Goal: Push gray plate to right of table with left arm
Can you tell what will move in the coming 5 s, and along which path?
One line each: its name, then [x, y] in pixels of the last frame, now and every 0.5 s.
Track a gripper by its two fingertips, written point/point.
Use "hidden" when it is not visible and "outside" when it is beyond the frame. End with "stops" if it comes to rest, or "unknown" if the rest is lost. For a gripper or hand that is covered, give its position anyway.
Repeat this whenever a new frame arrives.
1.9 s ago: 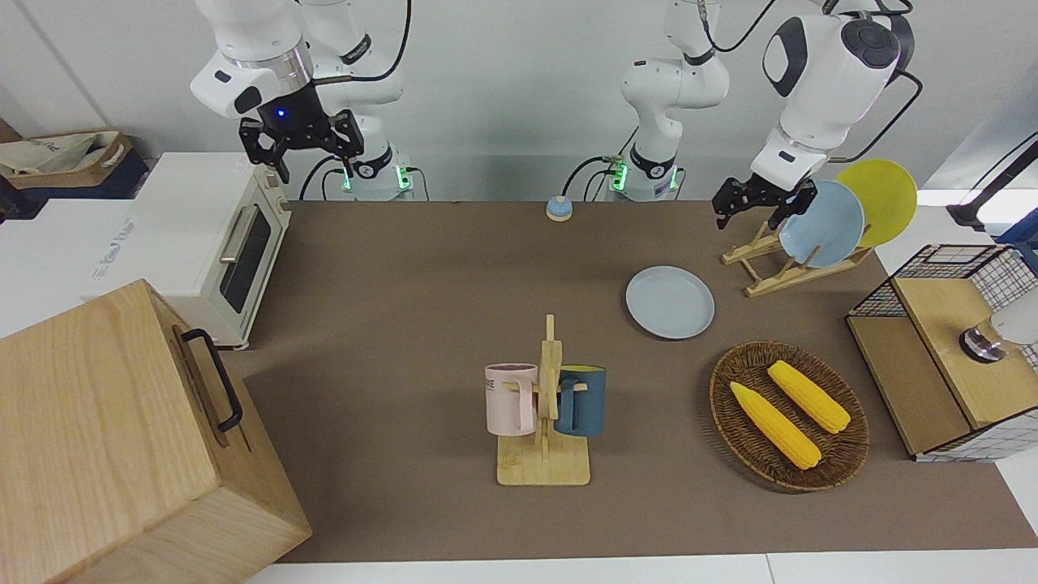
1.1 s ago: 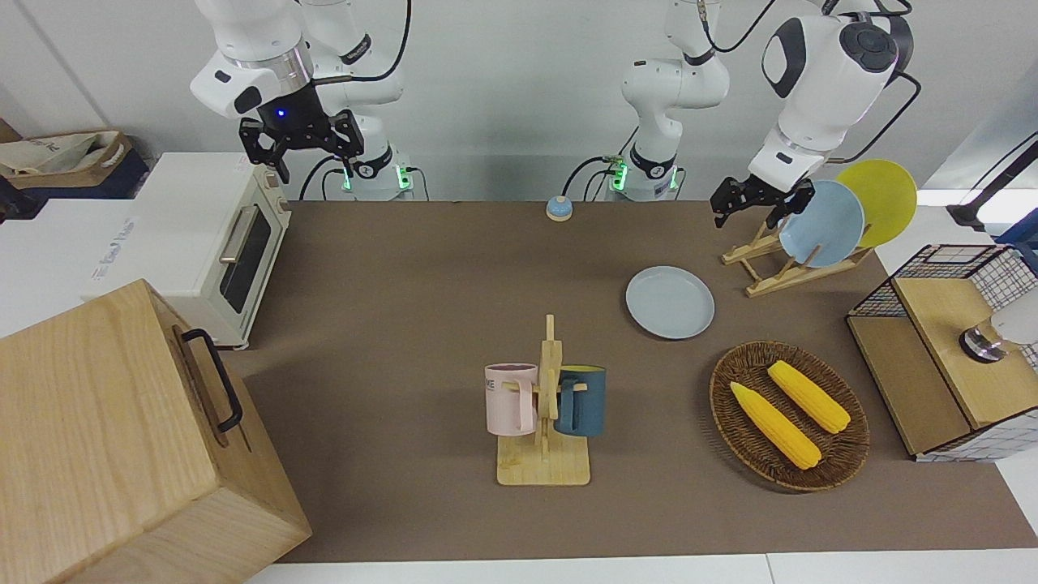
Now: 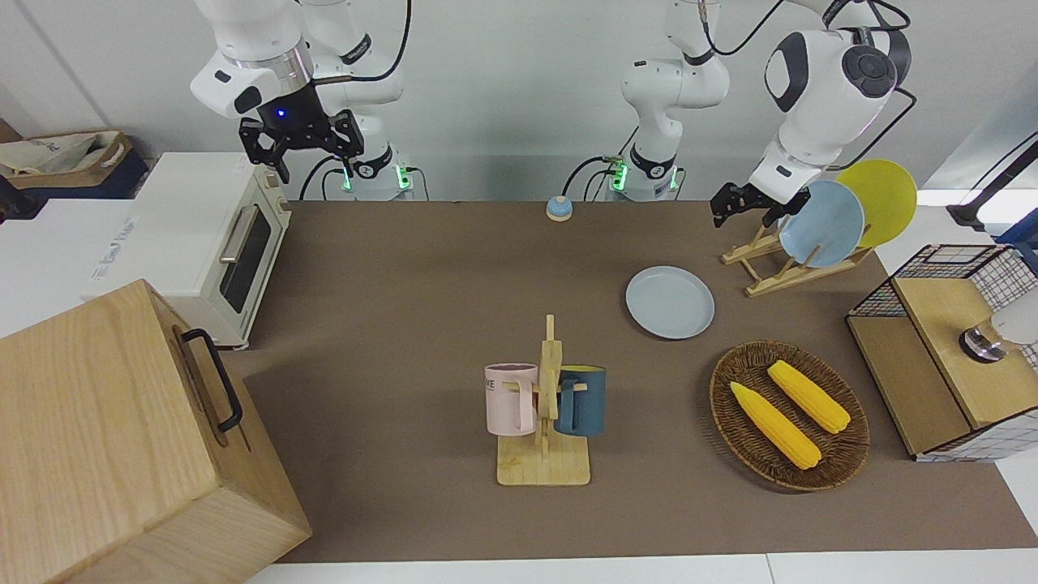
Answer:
gray plate: [670, 302] [670, 302] [670, 302] [670, 302] [670, 302] [670, 302] [670, 302] [667, 303] [666, 303] [664, 303] [641, 302]
robot's left gripper: [718, 224]/[763, 223] [714, 238]/[756, 236] [710, 252]/[749, 248] [700, 265]/[737, 260] [693, 281]/[729, 275] [683, 291]/[717, 284] [689, 294]/[705, 291] [696, 293]/[700, 293] [695, 294]/[697, 293] [680, 294]/[682, 293] [652, 293]/[653, 292]

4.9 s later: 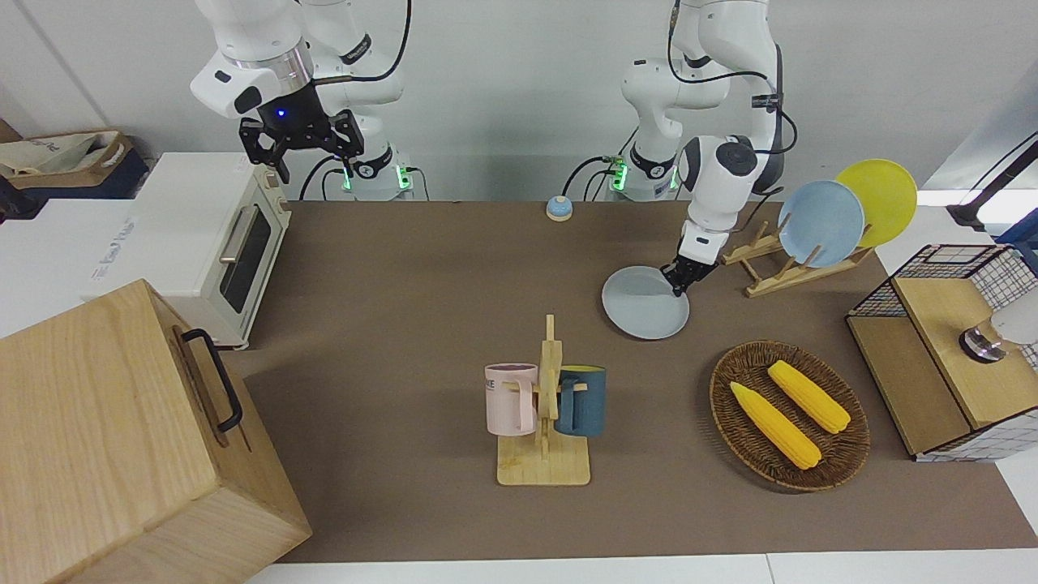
gray plate: [646, 302] [610, 303] [533, 297] [476, 294] [436, 292] [416, 287] stops
robot's left gripper: [656, 293]/[657, 292] [612, 290]/[614, 289] [556, 283]/[558, 282] [508, 279]/[510, 279] [466, 281]/[468, 280] [449, 272]/[450, 272] [447, 278]/[466, 269] [463, 275]/[499, 257] [515, 271]/[557, 255] [601, 243]/[650, 231] [683, 232]/[734, 223]

